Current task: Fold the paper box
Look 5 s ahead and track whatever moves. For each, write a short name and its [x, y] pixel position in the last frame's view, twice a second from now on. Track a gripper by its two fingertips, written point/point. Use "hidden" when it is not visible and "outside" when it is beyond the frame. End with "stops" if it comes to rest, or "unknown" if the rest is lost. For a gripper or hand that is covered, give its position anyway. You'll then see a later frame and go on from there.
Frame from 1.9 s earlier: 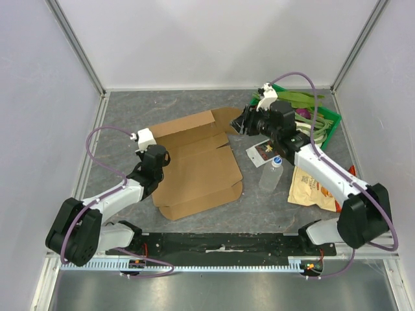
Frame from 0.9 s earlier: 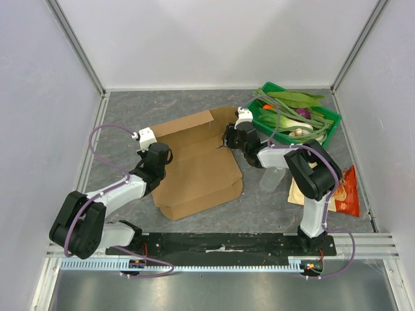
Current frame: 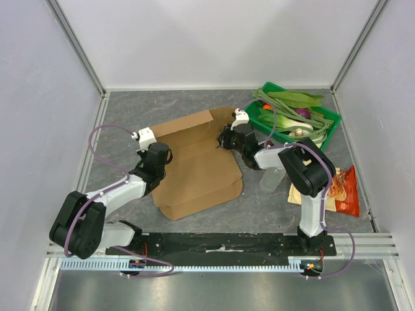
robot's right gripper: [218, 137]/[222, 137] [208, 145]/[214, 144] [203, 147]/[213, 144] [209, 146]/[221, 143] [230, 159]/[230, 159] [225, 130]/[238, 124] [227, 112]/[235, 99] [225, 112]/[226, 109] [222, 113]/[222, 113] [221, 118]/[221, 118] [219, 117]/[219, 117]

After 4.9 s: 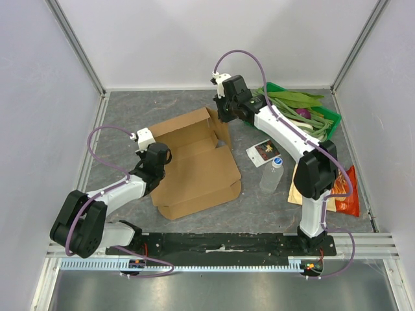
brown cardboard box: [193, 163] [189, 165] [189, 165] [190, 163] [192, 160] [194, 159] [195, 163] [192, 168] [191, 168] [191, 168] [189, 173]
robot's left gripper: [153, 152]/[153, 152] [145, 155]/[162, 147] [142, 165]/[153, 158] [143, 161]/[157, 153] [152, 146]/[159, 145] [156, 139]/[156, 139] [162, 138]/[162, 138] [166, 138]/[166, 138] [167, 137]/[167, 137] [166, 136]/[166, 136] [164, 138]/[171, 139]
robot's right gripper: [218, 117]/[218, 117] [218, 118]/[218, 118] [218, 119]/[218, 119] [221, 117]/[221, 117] [219, 120]/[219, 120] [219, 122]/[236, 114] [199, 85]/[206, 82] [179, 117]/[180, 116] [178, 116]/[178, 116] [175, 117]/[175, 117] [176, 121]/[176, 121]

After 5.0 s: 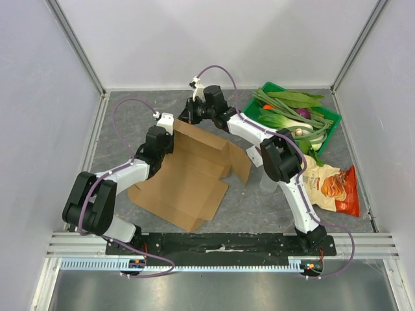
robot's left gripper: [164, 138]/[171, 140] [151, 148]/[164, 146] [153, 154]/[164, 151] [161, 145]/[164, 144] [162, 141]/[162, 141] [159, 149]/[168, 146] [162, 157]/[169, 154] [204, 180]/[209, 180] [214, 179]/[214, 179] stops
robot's right gripper: [176, 122]/[176, 122] [178, 128]/[178, 128] [179, 128]/[179, 128] [175, 129]/[176, 129] [175, 135]/[175, 135] [188, 126]/[192, 125] [213, 115]/[227, 110] [243, 133]/[257, 128] [244, 149]/[255, 144] [246, 151]/[257, 145] [243, 162]/[244, 162]

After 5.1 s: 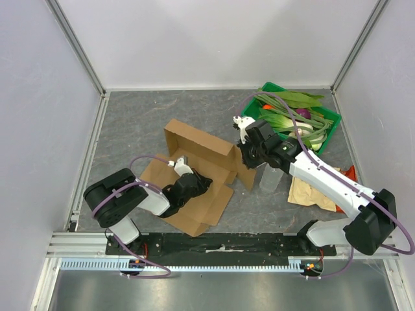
brown cardboard box: [191, 177] [191, 175] [189, 174] [187, 172] [184, 170] [179, 164] [177, 161] [178, 161] [182, 161] [182, 158] [181, 157]
robot's left gripper: [212, 180]/[212, 180] [215, 177]/[215, 177] [217, 177]/[217, 177] [219, 177]/[219, 177] [213, 187]/[214, 186] [217, 179]/[222, 183] [219, 174]/[226, 179] [224, 172]/[224, 172] [227, 168]/[227, 168] [223, 161]/[223, 161] [221, 159]/[221, 159]
robot's right gripper: [243, 161]/[243, 161] [237, 160]/[237, 160] [232, 158]/[232, 158] [229, 154]/[229, 154] [232, 159]/[232, 159] [228, 154]/[228, 154] [226, 153]/[226, 153] [220, 154]/[232, 154] [229, 166]/[248, 161] [218, 190]/[231, 189] [212, 188]/[220, 190]

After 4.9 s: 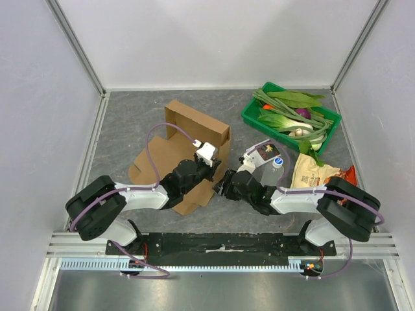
brown cardboard box: [182, 157] [181, 157] [182, 157] [185, 160] [188, 163] [189, 165] [189, 165] [189, 165] [190, 162] stops
robot's left gripper: [221, 160]/[221, 160] [220, 161]/[220, 161] [218, 159]/[218, 159] [211, 154]/[211, 154] [210, 146]/[210, 146] [211, 146]/[211, 146] [211, 147]/[211, 147] [210, 147]/[210, 147] [203, 149]/[207, 151] [195, 166]/[195, 166] [199, 163]/[199, 163]
robot's right gripper: [213, 187]/[221, 189] [211, 188]/[212, 189] [216, 185]/[216, 185] [226, 181]/[226, 181] [228, 175]/[228, 175] [234, 176]/[242, 173] [223, 151]/[239, 144] [214, 146]/[228, 136] [209, 140]/[221, 130] [207, 139]/[217, 130] [208, 134]/[214, 129]

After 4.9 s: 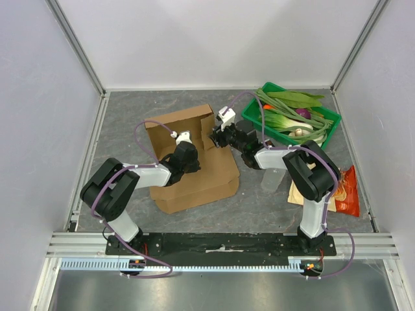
brown cardboard box: [191, 160] [191, 159] [191, 159] [191, 158] [192, 159] [192, 159] [194, 159] [198, 159] [201, 158] stops
robot's left gripper: [198, 163]/[198, 163] [199, 162]/[199, 162] [199, 162]/[199, 162] [199, 162]/[199, 162] [200, 162]/[200, 162] [200, 162]/[200, 162] [200, 162]/[200, 162] [192, 168]/[198, 167] [160, 164]/[171, 161] [163, 145]/[171, 144] [163, 131]/[166, 130]
robot's right gripper: [208, 135]/[215, 129] [206, 129]/[213, 123] [208, 127]/[218, 119] [206, 125]/[215, 116] [204, 121]/[207, 119] [208, 121]/[208, 121] [214, 124]/[214, 124] [216, 126]/[216, 126] [224, 125]/[224, 125] stops

